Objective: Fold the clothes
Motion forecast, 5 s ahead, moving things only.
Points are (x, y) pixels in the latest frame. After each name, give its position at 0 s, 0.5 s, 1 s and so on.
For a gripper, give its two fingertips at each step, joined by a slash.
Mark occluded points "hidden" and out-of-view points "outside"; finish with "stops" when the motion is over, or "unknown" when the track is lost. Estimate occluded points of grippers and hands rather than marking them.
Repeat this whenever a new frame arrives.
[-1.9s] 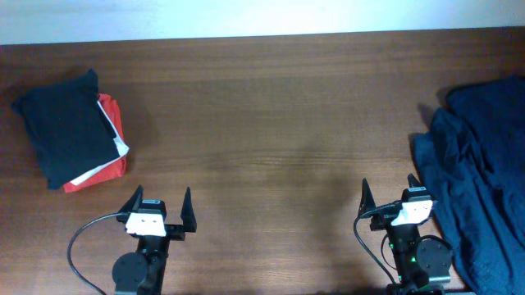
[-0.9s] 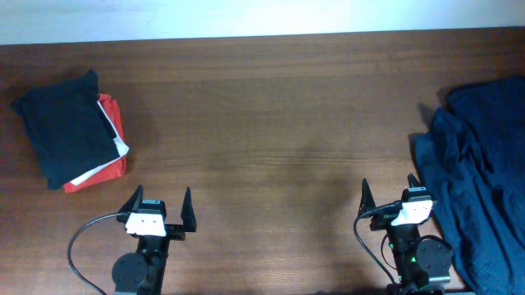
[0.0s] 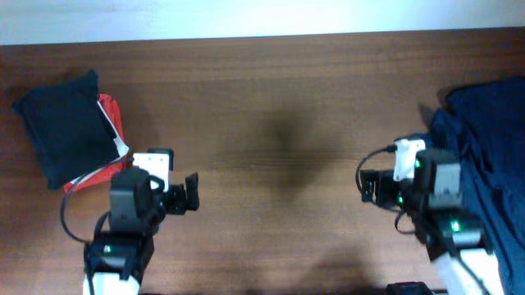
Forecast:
navy blue shorts: (482, 180) (482, 180) (482, 180) (466, 154) (374, 139) (355, 136) (355, 136) (311, 144) (249, 149) (246, 153) (239, 168)
robot's left gripper: (153, 173)/(195, 175) (157, 170)/(197, 171) (157, 169)/(197, 170) (156, 168)/(197, 169) (156, 167)/(197, 168) (215, 175)/(246, 180) (290, 199)/(312, 202) (204, 169)/(204, 169) (172, 191)/(204, 175) (229, 218)/(240, 213) (196, 243)/(196, 243)
robot's right gripper: (362, 172)/(404, 169) (406, 162)/(437, 172) (429, 172)/(429, 172) (462, 73)/(462, 73) (316, 71)/(354, 68) (384, 131)/(428, 138) (384, 133)/(429, 139) (385, 133)/(430, 139) (377, 144)/(420, 152) (360, 160)/(395, 172) (363, 184)/(363, 184)

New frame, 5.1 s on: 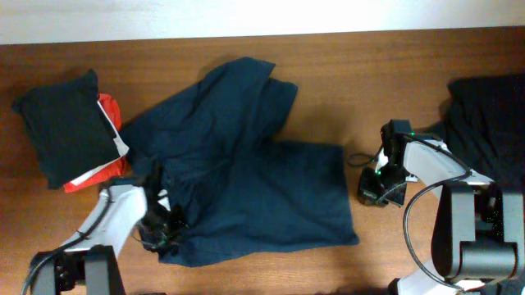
navy blue shorts: (237, 174) (231, 167) (231, 167) (250, 177) (250, 179) (250, 179) (262, 179) (284, 179) (286, 182) stops
robot's left gripper: (183, 240)/(183, 240) (165, 220)/(165, 220) (165, 219)/(165, 219) (165, 216)/(165, 216) (164, 215)/(165, 215) (152, 229)/(177, 212) (154, 219)/(178, 202) (164, 156)/(182, 146) (205, 136)/(220, 132) (207, 142)/(221, 137) (223, 142)/(232, 139)
robot's right gripper: (365, 203)/(365, 203) (334, 107)/(358, 109) (285, 96)/(302, 100) (338, 123)/(340, 124) (335, 144)/(351, 149) (343, 192)/(373, 208) (342, 192)/(343, 192) (381, 210)/(382, 210) (382, 217)/(387, 220) stops

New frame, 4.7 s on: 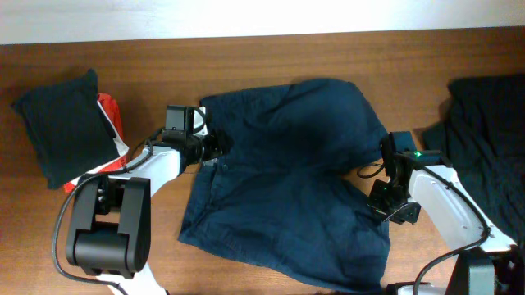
navy blue shorts: (288, 182) (280, 186) (273, 191) (273, 203) (266, 204) (258, 203) (258, 202) (258, 202) (259, 200) stops
robot's left gripper: (219, 143)/(232, 139) (228, 141)/(228, 141) (198, 164)/(198, 164) (189, 180)/(189, 180) (180, 196)/(180, 196) (165, 201)/(165, 201) (164, 200)/(164, 200) (172, 190)/(172, 190) (169, 183)/(169, 183) (169, 180)/(169, 180) (168, 175)/(168, 175)
robot's right gripper: (381, 215)/(388, 218) (380, 214)/(389, 218) (360, 130)/(385, 138) (342, 128)/(351, 132) (368, 140)/(368, 140) (355, 117)/(376, 120) (295, 109)/(318, 109) (306, 92)/(306, 92) (366, 96)/(385, 98) (313, 107)/(327, 106) (338, 116)/(350, 116)

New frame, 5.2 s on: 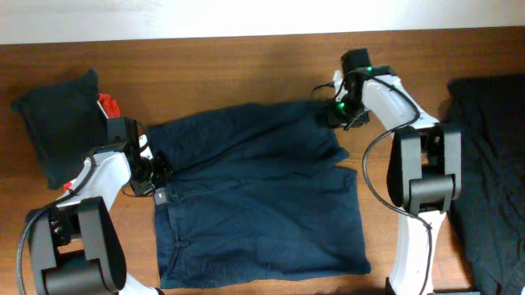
navy blue shorts: (258, 197) (256, 193) (261, 188) (266, 185) (274, 182) (275, 184) (275, 184) (275, 184) (275, 183) (276, 181) (282, 157)
robot's left gripper: (168, 175)/(168, 175) (167, 170)/(167, 170) (181, 144)/(193, 139) (189, 163)/(201, 157) (191, 166)/(205, 161) (188, 162)/(205, 157) (187, 161)/(206, 155) (171, 182)/(199, 176) (178, 221)/(205, 215) (185, 216)/(204, 209) (195, 171)/(212, 165)
robot's right gripper: (328, 124)/(340, 124) (336, 119)/(336, 119) (354, 116)/(370, 120) (337, 115)/(347, 117) (347, 59)/(360, 65) (354, 131)/(374, 140) (373, 160)/(373, 160) (402, 155)/(407, 157) (367, 238)/(377, 244) (353, 249)/(363, 257) (366, 173)/(377, 181)

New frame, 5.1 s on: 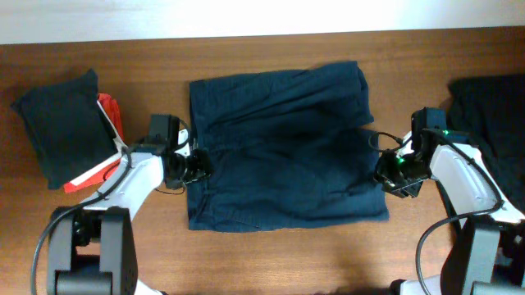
navy blue shorts: (284, 151) (284, 151) (283, 153) (283, 155) (280, 157) (271, 156) (272, 145) (272, 138) (272, 150) (266, 167) (240, 189)
robot's left gripper: (193, 173)/(212, 166) (171, 224)/(197, 201) (196, 217)/(202, 209) (194, 241)/(204, 228) (199, 234)/(199, 234) (178, 224)/(178, 224) (173, 149)/(173, 149) (160, 140)/(172, 125) (189, 154)/(191, 152) (173, 167)/(173, 167) (171, 159)/(171, 159)
robot's right gripper: (370, 181)/(382, 188) (383, 206)/(401, 226) (374, 224)/(390, 245) (371, 216)/(388, 240) (376, 230)/(377, 230) (401, 185)/(401, 185) (359, 95)/(359, 95) (337, 92)/(369, 102) (339, 125)/(371, 136) (292, 166)/(292, 165) (223, 209)/(225, 208)

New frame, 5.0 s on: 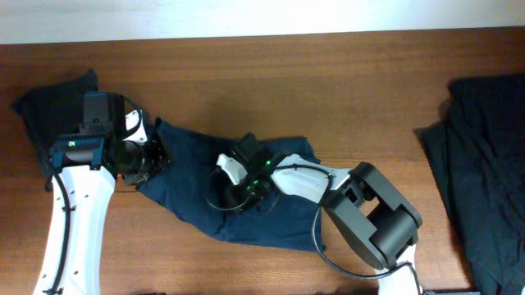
navy blue shorts: (240, 189) (240, 179) (272, 183) (277, 182) (278, 190) (283, 202) (288, 200) (293, 198) (173, 144) (76, 110) (74, 123)
robot's left gripper: (171, 159)/(171, 159) (165, 154)/(165, 154) (252, 165)/(252, 165) (272, 139)/(284, 135) (242, 127)/(256, 123) (237, 180)/(245, 177) (240, 167)/(269, 160) (284, 191)/(287, 192) (128, 111)/(128, 111) (55, 84)/(55, 84) (12, 146)/(34, 126)
robot's right gripper: (223, 209)/(225, 208) (317, 194)/(321, 193) (317, 196)/(320, 195) (343, 178)/(349, 178) (282, 180)/(289, 178) (303, 220)/(321, 223) (332, 156)/(350, 159) (334, 162)/(353, 164) (367, 163)/(386, 168) stops

